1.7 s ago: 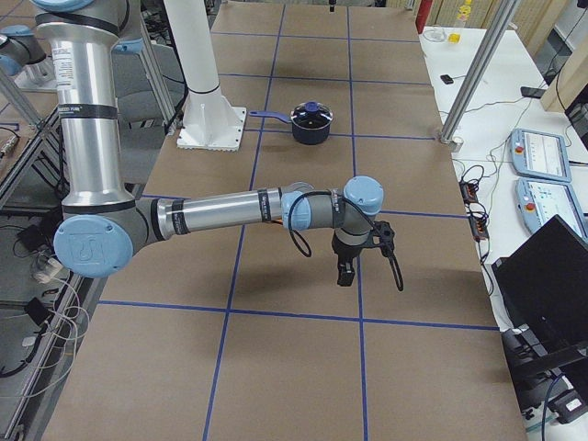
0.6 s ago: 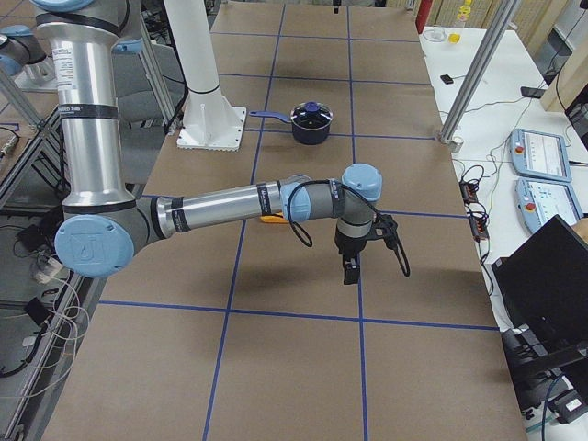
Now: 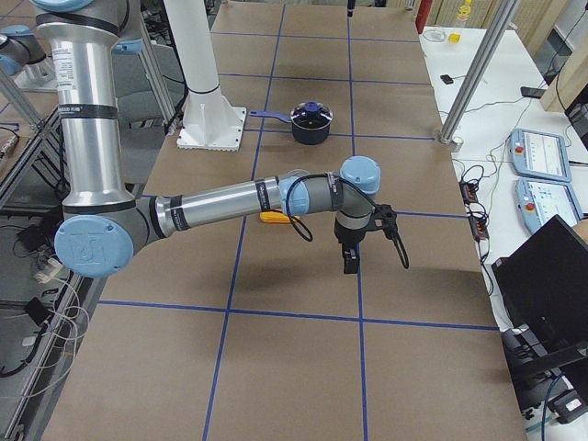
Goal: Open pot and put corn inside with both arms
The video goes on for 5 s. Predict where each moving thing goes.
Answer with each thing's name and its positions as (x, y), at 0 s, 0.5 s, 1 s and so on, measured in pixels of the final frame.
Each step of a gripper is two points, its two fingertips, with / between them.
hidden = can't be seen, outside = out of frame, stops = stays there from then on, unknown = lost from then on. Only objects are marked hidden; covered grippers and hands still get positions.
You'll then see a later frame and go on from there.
glass lid with blue knob: (311, 114) (311, 114) (311, 114) (311, 114) (311, 114) (311, 114) (311, 114) (311, 114) (311, 114) (313, 112) (321, 102)
left gripper: (350, 274)/(352, 269) (346, 251)/(347, 247) (341, 228)/(343, 224) (328, 221)/(330, 218) (315, 224)/(316, 220) (305, 227)/(306, 222) (302, 226)/(303, 222) (300, 226)/(300, 221) (300, 226)/(300, 221) (299, 226)/(299, 221) (291, 225)/(291, 220)
right gripper: (349, 17)/(351, 15) (352, 32)/(353, 29) (354, 46)/(356, 43) (348, 64)/(349, 60) (334, 80)/(335, 76) (319, 95)/(320, 90) (316, 103)/(317, 99) (313, 110)/(314, 106) (312, 110)/(313, 106) (312, 109)/(313, 104) (320, 98)/(320, 94)

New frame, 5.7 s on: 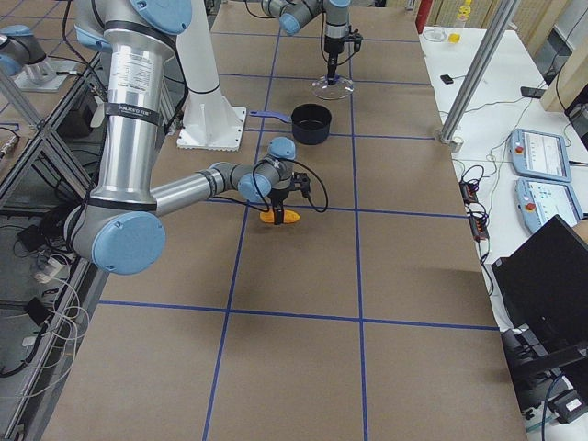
yellow corn cob: (279, 216) (279, 216) (286, 201) (294, 184) (301, 166) (304, 129) (306, 112) (309, 113) (310, 119) (310, 123) (310, 124)
glass lid with blue knob: (333, 86) (333, 84) (334, 79) (334, 75) (334, 70) (335, 63) (335, 60) (335, 58) (335, 60) (335, 63) (335, 65)
left gripper: (278, 224)/(278, 219) (276, 226)/(277, 219) (282, 210)/(282, 203) (289, 192)/(289, 186) (297, 174)/(295, 168) (300, 135)/(297, 129) (303, 118)/(300, 113) (307, 118)/(304, 113) (312, 117)/(309, 112) (318, 111)/(314, 106) (319, 111)/(315, 106)
right gripper: (331, 84)/(332, 79) (332, 81)/(332, 77) (332, 77)/(333, 72) (332, 72)/(333, 68) (332, 67)/(334, 63) (332, 61)/(334, 57) (334, 56)/(336, 53) (335, 55)/(337, 51) (335, 56)/(337, 52) (335, 59)/(337, 56) (335, 61)/(337, 57)

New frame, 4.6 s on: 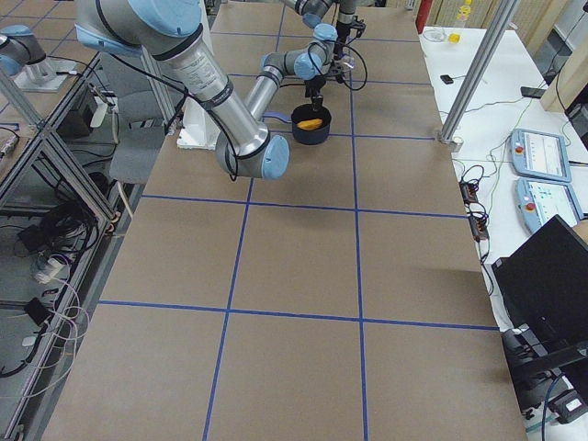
left gripper: (319, 110)/(314, 106) (320, 111)/(315, 106) (320, 111)/(316, 106) (323, 113)/(319, 108) (330, 116)/(326, 111) (337, 120)/(333, 116) (346, 134)/(345, 129) (358, 159)/(360, 152) (370, 183)/(375, 176) (377, 208)/(385, 201) (356, 238)/(362, 232)
right gripper: (335, 60)/(337, 56) (335, 61)/(337, 57) (334, 63)/(336, 59) (335, 60)/(338, 56) (339, 51)/(341, 48) (342, 42)/(343, 38) (340, 25)/(342, 21) (336, 22)/(338, 18) (333, 18)/(335, 15) stops

